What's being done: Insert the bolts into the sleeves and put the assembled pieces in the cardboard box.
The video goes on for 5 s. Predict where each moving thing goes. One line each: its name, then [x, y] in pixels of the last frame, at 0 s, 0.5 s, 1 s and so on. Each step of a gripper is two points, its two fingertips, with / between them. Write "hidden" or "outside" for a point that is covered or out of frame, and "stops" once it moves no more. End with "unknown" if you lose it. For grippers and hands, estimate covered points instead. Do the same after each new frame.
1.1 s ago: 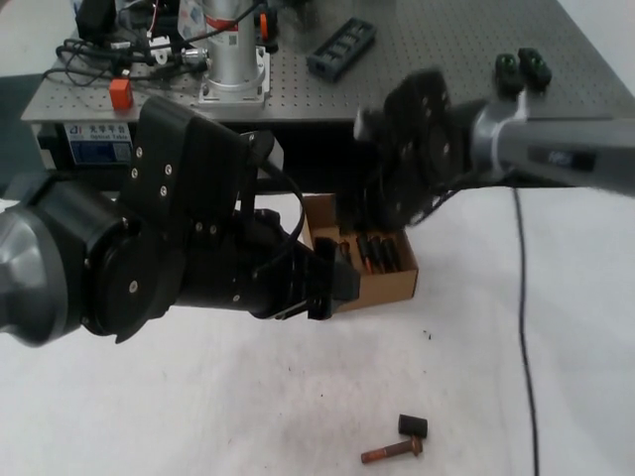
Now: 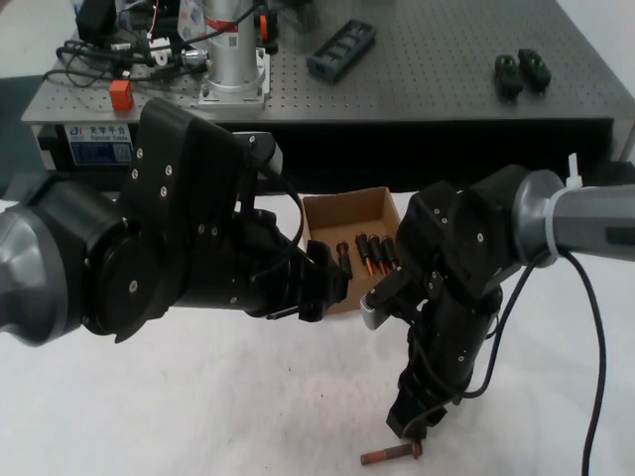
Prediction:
rusty bolt: [393, 452] [393, 453] [394, 453] [394, 453] [394, 453] [394, 453] [394, 453] [394, 453] [395, 335] [403, 213] [409, 186]
black sleeve: [413, 426] [413, 425] [413, 424] [413, 422] [436, 385] [459, 347] [487, 329] [517, 323] [510, 347] [448, 327] [411, 281]
left gripper: [345, 286]/[324, 253] [344, 292]/[323, 258] [342, 297]/[322, 264] [340, 303]/[321, 270] [361, 352]/[344, 314] [381, 400]/[366, 357] [400, 440]/[385, 402] [418, 474]/[402, 446] [426, 340]/[411, 324] [426, 199]/[412, 186] [422, 163]/[411, 151]
right gripper: [400, 432]/[419, 417] [400, 433]/[419, 418] [399, 434]/[419, 419] [399, 434]/[420, 420] [422, 391]/[443, 387] [446, 348]/[467, 354] [475, 328]/[493, 337] [507, 325]/[522, 332] [502, 353]/[511, 347] [440, 335]/[445, 321] [402, 290]/[407, 276]

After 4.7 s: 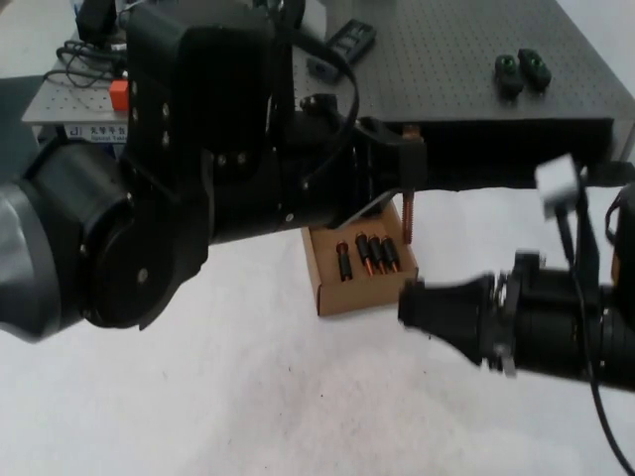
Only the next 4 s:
rusty bolt: [409, 184] [410, 187] [415, 180] [421, 187] [415, 214] [379, 203] [347, 227] [350, 241] [354, 255]
black sleeve: [411, 299] [412, 269] [415, 245] [418, 227] hidden [377, 194] [344, 219] [349, 235] [353, 250]
short bolt with black sleeve: [344, 261] [344, 261] [344, 261] [344, 261] [344, 261] [344, 261] [341, 262] [333, 265] [324, 269]
left gripper: [422, 164]/[411, 152] [422, 162]/[411, 150] [428, 154]/[416, 144] [440, 154]/[419, 140] [392, 189]/[352, 156] [243, 312]/[219, 257] [172, 462]/[154, 383] outside outside
right gripper: [403, 307]/[408, 294] [401, 278]/[407, 265] [403, 255]/[409, 241] [407, 232]/[413, 219] [402, 203]/[408, 191] [365, 197]/[373, 187] [354, 250]/[361, 230] [418, 337]/[417, 292] [482, 423]/[473, 354]

